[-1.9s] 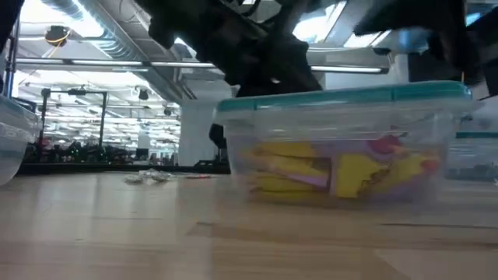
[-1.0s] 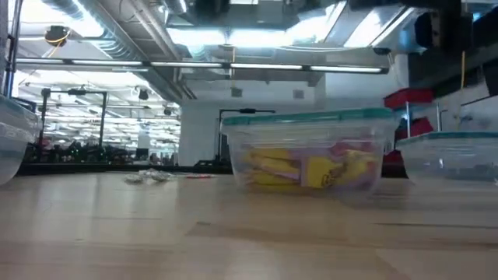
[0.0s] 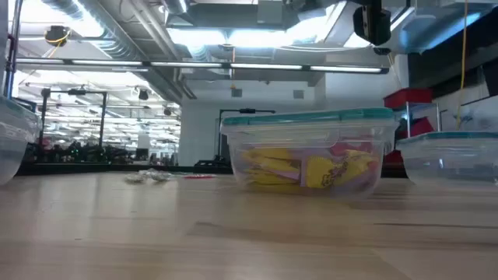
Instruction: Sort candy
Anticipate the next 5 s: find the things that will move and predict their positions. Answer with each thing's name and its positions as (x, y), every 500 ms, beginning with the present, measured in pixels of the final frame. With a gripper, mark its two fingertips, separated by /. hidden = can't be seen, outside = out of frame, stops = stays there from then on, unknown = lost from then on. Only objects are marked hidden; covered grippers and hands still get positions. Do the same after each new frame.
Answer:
teal-lidded container of yellow candy: (309, 152) (309, 152) (309, 152) (309, 152) (309, 152) (309, 152) (309, 152) (309, 152) (327, 155) (356, 158) (354, 159)
right gripper: outside outside outside outside outside outside outside (300, 35)/(305, 33) (345, 118)/(350, 117) (357, 124)/(363, 123) (334, 115)/(340, 114)

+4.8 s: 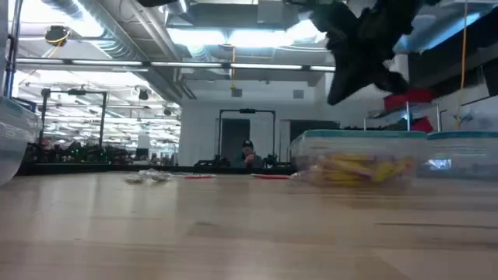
teal-lidded container of yellow candy: (358, 159) (349, 159) (343, 160) stops
empty clear teal-lidded container: (456, 159) (455, 159) (454, 159) (454, 159) (454, 159) (449, 152) (431, 143) (411, 148) (391, 153) (362, 152) (356, 152)
right gripper: (329, 103)/(335, 102) (342, 132)/(347, 131) (347, 96)/(352, 95) (375, 73)/(380, 71) (445, 106)/(449, 106) (453, 123)/(456, 125) (385, 112)/(393, 114) (383, 120)/(392, 121) (382, 128)/(390, 128) (347, 78)/(353, 76) (419, 95)/(426, 92)

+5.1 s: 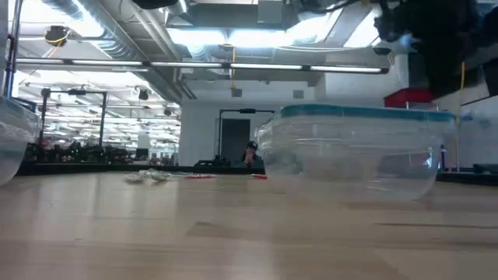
empty clear teal-lidded container: (356, 152) (356, 152) (356, 152) (320, 150) (275, 148) (258, 148) (258, 148) (256, 145) (255, 142) (251, 144) (241, 155)
left gripper: outside outside outside outside (272, 95)/(265, 96) (266, 102)/(258, 103) (260, 105)/(253, 107) (255, 100)/(248, 103) (250, 95)/(243, 98) (254, 90)/(245, 91) (272, 85)/(258, 81)
right gripper: (440, 102)/(447, 100) (383, 66)/(390, 65) (434, 119)/(441, 117) (426, 133)/(436, 132) (397, 130)/(410, 132) (363, 145)/(375, 128) (339, 163)/(344, 142) (356, 144)/(360, 125) (373, 125)/(377, 109) (381, 95)/(385, 87) (374, 50)/(381, 59)

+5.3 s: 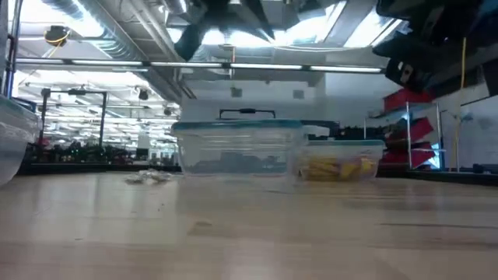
empty clear teal-lidded container: (241, 155) (241, 155) (241, 155) (241, 155) (241, 155) (292, 154) (304, 154) (304, 154) (304, 154) (306, 154) (309, 154)
left gripper: (274, 40)/(266, 41) (260, 58)/(256, 61) (225, 84)/(223, 86) (189, 111)/(191, 111) (164, 137)/(168, 137) (222, 101)/(220, 103) (287, 21)/(277, 21) (283, 39)/(277, 40) (290, 89)/(286, 89) (301, 119)/(294, 120) (305, 124)/(297, 125)
right gripper: (373, 51)/(378, 52) (373, 52)/(378, 54) (377, 81)/(377, 76) (380, 110)/(375, 99) (384, 133)/(374, 117) (413, 140)/(410, 125) (455, 138)/(428, 113) (454, 132)/(433, 107) (439, 128)/(430, 118) (420, 149)/(417, 141) (393, 147)/(395, 131)

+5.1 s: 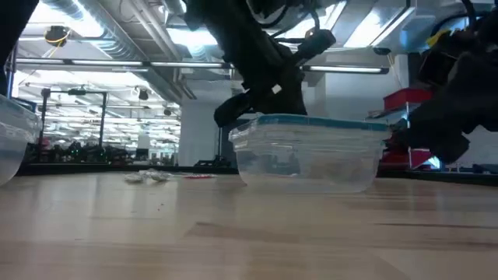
empty clear teal-lidded container: (310, 154) (308, 153) (309, 153) (311, 153) (313, 152) (323, 152) (319, 152) (281, 152) (272, 153) (269, 153) (280, 151)
left gripper: (305, 124)/(297, 125) (304, 124)/(296, 125) (304, 124)/(296, 125) (305, 122)/(297, 124) (307, 121)/(298, 123) (319, 120)/(308, 121) (325, 118)/(313, 119) (288, 107)/(283, 104) (223, 95)/(226, 92) (185, 117)/(191, 116) (196, 69)/(201, 67)
right gripper: (387, 145)/(391, 128) (361, 161)/(365, 142) (373, 157)/(375, 140) (395, 148)/(394, 133) (416, 138)/(412, 127) (417, 142)/(419, 127) (405, 144)/(411, 125) (371, 134)/(377, 118) (369, 127)/(370, 120) (342, 148)/(338, 139) (349, 122)/(338, 110)

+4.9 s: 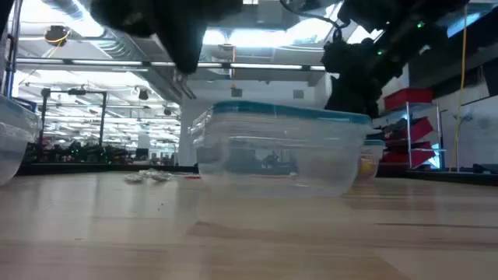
empty clear teal-lidded container: (280, 151) (280, 151) (280, 151) (280, 151) (290, 150) (281, 151) (302, 128) (341, 126) (365, 129) (370, 128) (371, 128)
left gripper: (186, 73)/(191, 71) (234, 52)/(238, 50) (252, 89)/(256, 86) (245, 110)/(249, 108) (249, 116)/(254, 114) (248, 117)/(254, 115) (223, 168)/(228, 165) (211, 146)/(216, 142) (222, 93)/(227, 90) (250, 59)/(254, 56) (257, 59)/(261, 56)
right gripper: (333, 131)/(323, 118) (411, 89)/(398, 76) (453, 111)/(446, 106) (442, 128)/(436, 120) (394, 153)/(398, 133) (350, 158)/(355, 133) (326, 108)/(336, 71) (374, 73)/(373, 48) (412, 58)/(401, 45) outside (398, 65)/(394, 51)

